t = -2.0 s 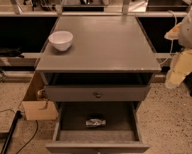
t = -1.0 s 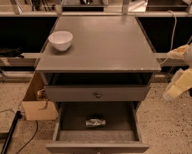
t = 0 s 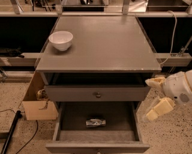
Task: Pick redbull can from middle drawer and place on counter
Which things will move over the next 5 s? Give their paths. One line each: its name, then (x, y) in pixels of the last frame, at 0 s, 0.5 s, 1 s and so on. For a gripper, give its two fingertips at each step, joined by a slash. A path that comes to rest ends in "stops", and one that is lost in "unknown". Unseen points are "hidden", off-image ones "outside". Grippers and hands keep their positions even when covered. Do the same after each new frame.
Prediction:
robot gripper with yellow fingers: (146, 82)/(144, 119) (142, 95)/(141, 132) (139, 97)/(138, 133) (127, 101)/(125, 133) (119, 104)/(116, 132) (119, 107)/(110, 133) (115, 110)/(104, 133) (114, 111)/(103, 134) (110, 112)/(99, 133) (102, 110)/(92, 129) (98, 109)/(88, 127)

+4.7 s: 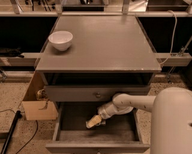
silver and blue Red Bull can: (96, 123) (96, 123) (96, 123) (95, 123) (94, 124) (94, 124) (94, 124) (95, 125) (99, 128) (103, 128) (110, 120)
robot gripper with yellow fingers: (98, 109)/(88, 126) (98, 110)/(88, 128) (99, 112)/(90, 130) (99, 115)/(91, 130) (95, 120)/(92, 127) (95, 120)/(92, 126) (94, 120)/(92, 127) (95, 121)/(93, 128) (99, 124)/(96, 130) (104, 123)/(101, 130) (111, 115)/(108, 121)

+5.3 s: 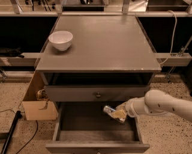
silver and blue Red Bull can: (115, 114) (123, 112) (124, 110) (126, 99) (129, 92) (132, 87) (133, 82) (127, 71) (120, 62) (114, 56) (112, 54)
robot gripper with yellow fingers: (116, 108)/(112, 115) (125, 105)/(120, 112) (126, 104)/(120, 111) (128, 93)/(122, 100) (132, 85)/(126, 93) (136, 79)/(129, 88) (136, 74)/(129, 84) (129, 62)/(122, 73) (121, 54)/(115, 65) (115, 48)/(110, 59) (112, 46)/(108, 56)

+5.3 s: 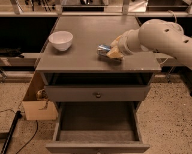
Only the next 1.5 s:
robot gripper with yellow fingers: (111, 45)/(107, 55) (111, 45)/(107, 55) (112, 43)/(108, 53) (119, 33)/(107, 62)

